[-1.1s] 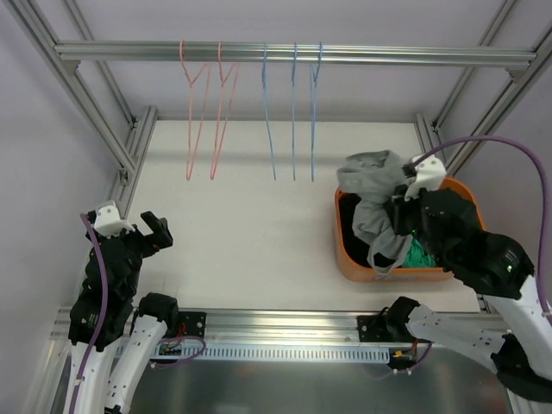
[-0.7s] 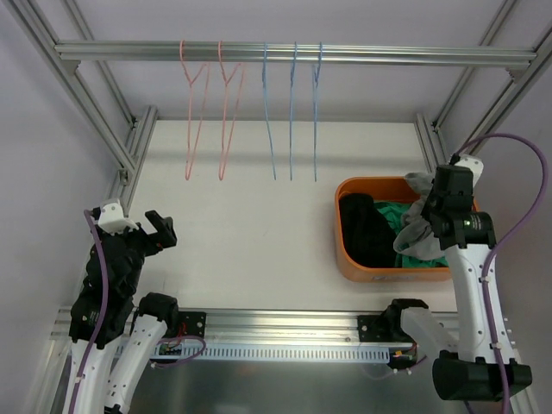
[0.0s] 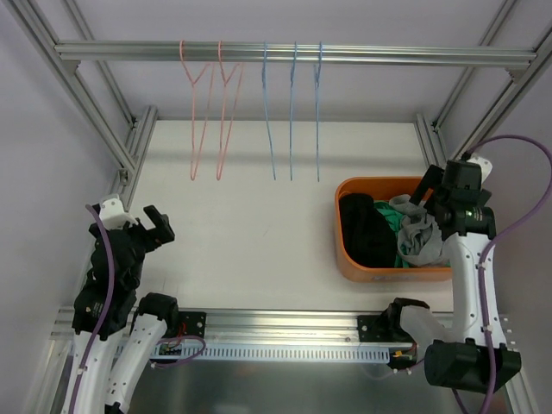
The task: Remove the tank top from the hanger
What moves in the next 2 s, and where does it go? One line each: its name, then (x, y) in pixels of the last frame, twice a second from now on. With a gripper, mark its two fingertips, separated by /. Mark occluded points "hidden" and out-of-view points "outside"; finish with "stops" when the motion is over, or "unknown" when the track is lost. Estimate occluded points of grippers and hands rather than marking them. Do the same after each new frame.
robot's left gripper: (130, 225)/(165, 215) (122, 216)/(160, 211) (117, 235)/(157, 236) (118, 240)/(158, 241) (119, 240)/(159, 241)
robot's right gripper: (423, 198)/(455, 214) (414, 214)/(453, 220) (432, 259)/(475, 261) (439, 270)/(483, 274) (437, 270)/(481, 273)

